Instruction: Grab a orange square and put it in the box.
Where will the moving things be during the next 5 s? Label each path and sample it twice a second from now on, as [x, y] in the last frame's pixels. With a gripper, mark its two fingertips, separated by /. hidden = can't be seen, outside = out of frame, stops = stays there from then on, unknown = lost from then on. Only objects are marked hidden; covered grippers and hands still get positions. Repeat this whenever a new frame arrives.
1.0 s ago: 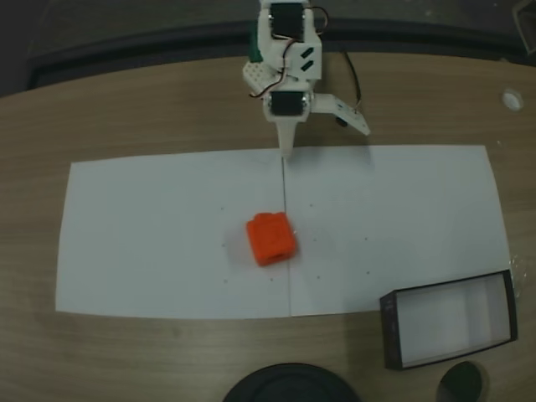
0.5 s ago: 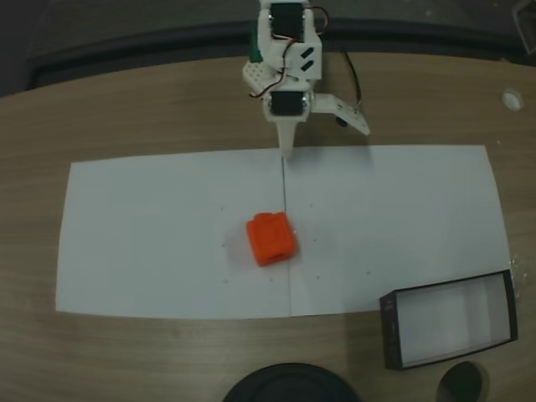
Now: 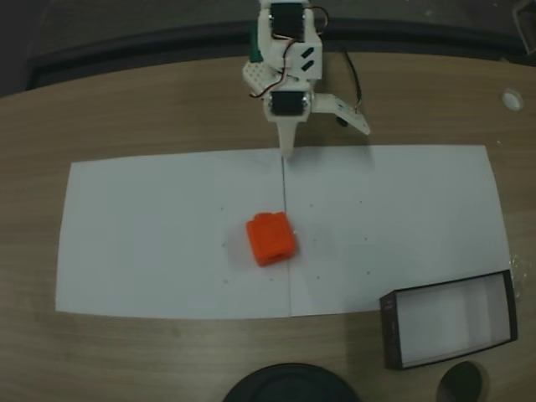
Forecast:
orange block: [271, 239] [271, 239] [271, 239] [271, 239] [271, 239] [275, 239] [309, 241] [415, 248] [483, 266] [466, 298] [450, 309]
gripper: [288, 171]/[288, 171] [287, 173]/[287, 173] [275, 144]/[276, 157] [271, 233]/[280, 199] [271, 249]/[282, 203] [275, 260]/[284, 219] [313, 271]/[313, 240] [474, 239]/[440, 226] [527, 274]/[496, 266] [502, 301]/[473, 281] [505, 296]/[466, 271]

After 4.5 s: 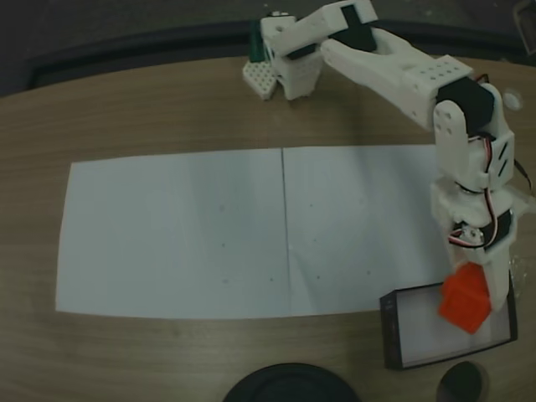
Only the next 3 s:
orange block: [466, 298] [450, 309] [435, 320] stops
gripper: [502, 301]/[473, 281] [505, 296]/[466, 271] [427, 293]/[426, 292] outside outside [261, 22]/[261, 23] [261, 166]/[261, 166]

